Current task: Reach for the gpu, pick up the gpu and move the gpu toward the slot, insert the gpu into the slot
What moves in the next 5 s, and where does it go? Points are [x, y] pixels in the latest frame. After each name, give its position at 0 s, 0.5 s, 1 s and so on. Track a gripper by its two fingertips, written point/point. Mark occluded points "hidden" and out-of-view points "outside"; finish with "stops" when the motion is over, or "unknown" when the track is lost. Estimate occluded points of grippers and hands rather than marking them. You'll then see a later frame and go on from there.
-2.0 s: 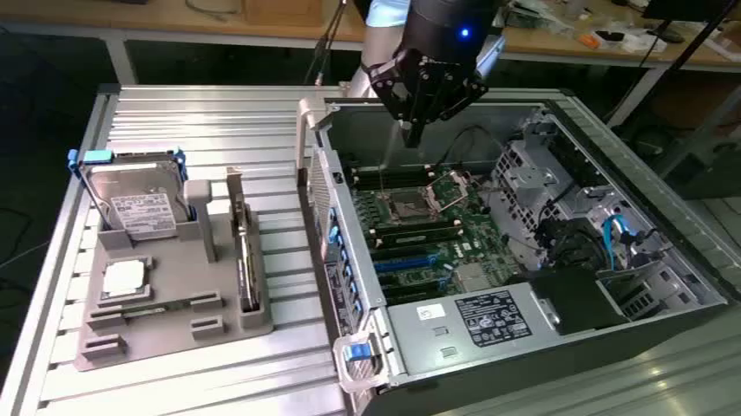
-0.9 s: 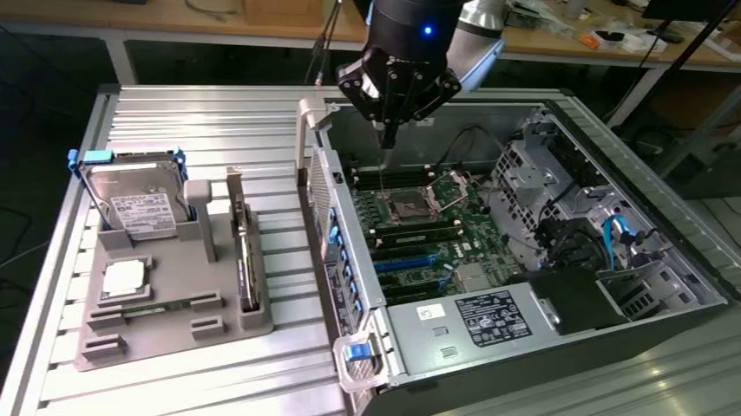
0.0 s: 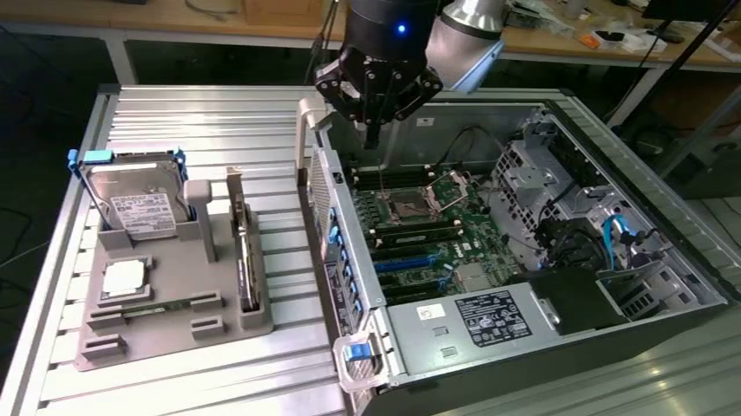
gripper: [370, 142]/[369, 142] [359, 142]/[359, 142] [344, 143]/[344, 143] [332, 143]/[332, 143] [330, 143]/[330, 143] [320, 144]/[319, 144] [309, 145]/[309, 145] [300, 146]/[300, 146] [291, 146]/[291, 146] [281, 147]/[280, 147] [271, 147]/[270, 147]

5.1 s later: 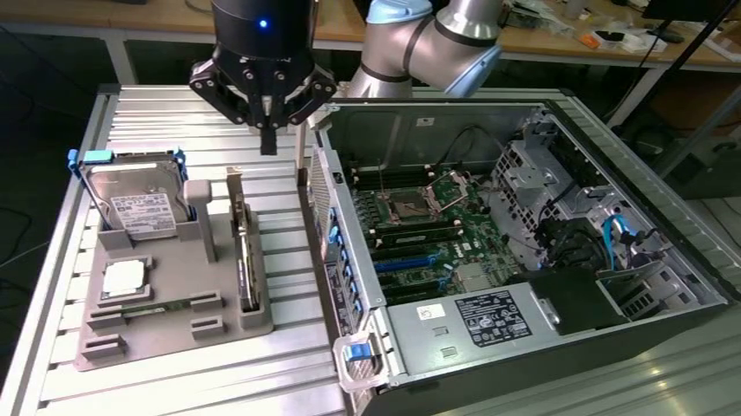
gripper: [270, 147]/[270, 147] [266, 148]/[265, 148] [259, 149]/[258, 149] [241, 150]/[241, 150] [225, 151]/[225, 151] [213, 152]/[212, 152] [212, 152]/[211, 152] [212, 153]/[211, 153] [212, 154]/[211, 154] [220, 156]/[203, 157] [232, 163]/[191, 166]

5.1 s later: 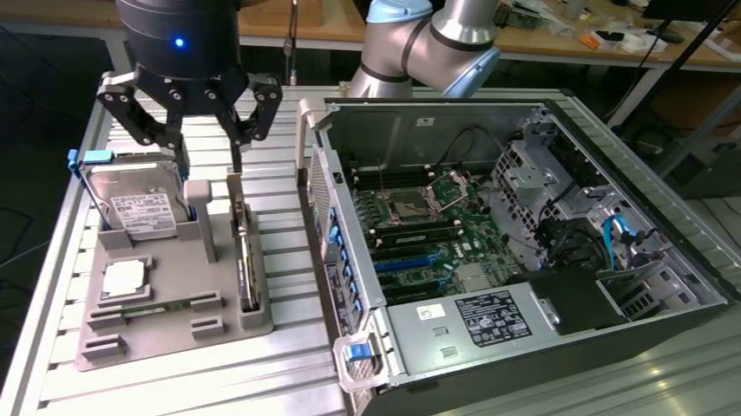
gripper: [234, 165]/[190, 168] [236, 172]/[190, 175] [237, 179]/[191, 182] [238, 191]/[193, 195] [245, 199]/[200, 203] [253, 204]/[210, 208] [261, 209]/[219, 213] [264, 217]/[223, 221] [265, 223]/[224, 228] [266, 229]/[226, 234] [266, 235]/[227, 239]

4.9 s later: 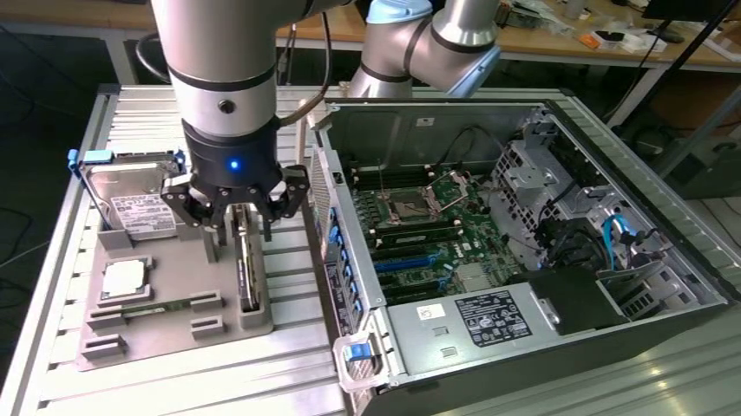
gripper: [266, 233]/[226, 238] [266, 238]/[227, 243] [267, 244]/[228, 249] [265, 248]/[227, 253] [262, 253]/[224, 258] stops

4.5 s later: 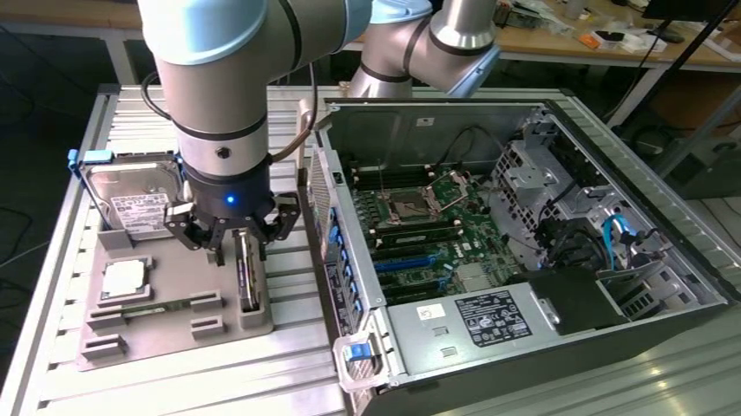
graphics card: [244, 251] [244, 251] [244, 251] [244, 250] [243, 249] [243, 247] [242, 245] [241, 240] [240, 237] [239, 231] [238, 221]
gripper: [262, 253]/[225, 258] [257, 254]/[229, 258] [250, 256]/[236, 258] [250, 256]/[236, 258] [250, 255]/[236, 257] [249, 252]/[235, 253] [249, 248]/[235, 250] [249, 243]/[234, 245] [248, 239]/[233, 241] [247, 232]/[232, 234] [247, 220]/[231, 222]

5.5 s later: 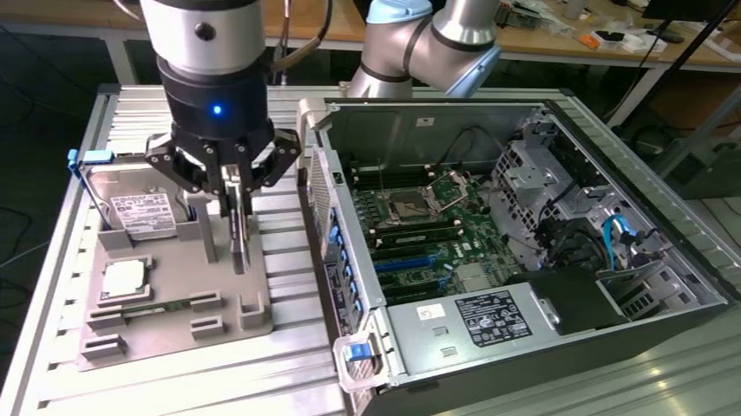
graphics card: [236, 211] [235, 198] [233, 184] [232, 171] [231, 153] [229, 132] [245, 132] [260, 132] [276, 132] [299, 133] [325, 136]
gripper: [246, 207]/[229, 209] [245, 193]/[227, 195] [243, 178]/[225, 179] [242, 161]/[223, 162] [241, 143]/[221, 144] [240, 123]/[219, 124] [243, 122]/[222, 124] [257, 122]/[237, 123] [282, 122]/[262, 123] [308, 121]/[289, 122] [330, 121]/[311, 122]

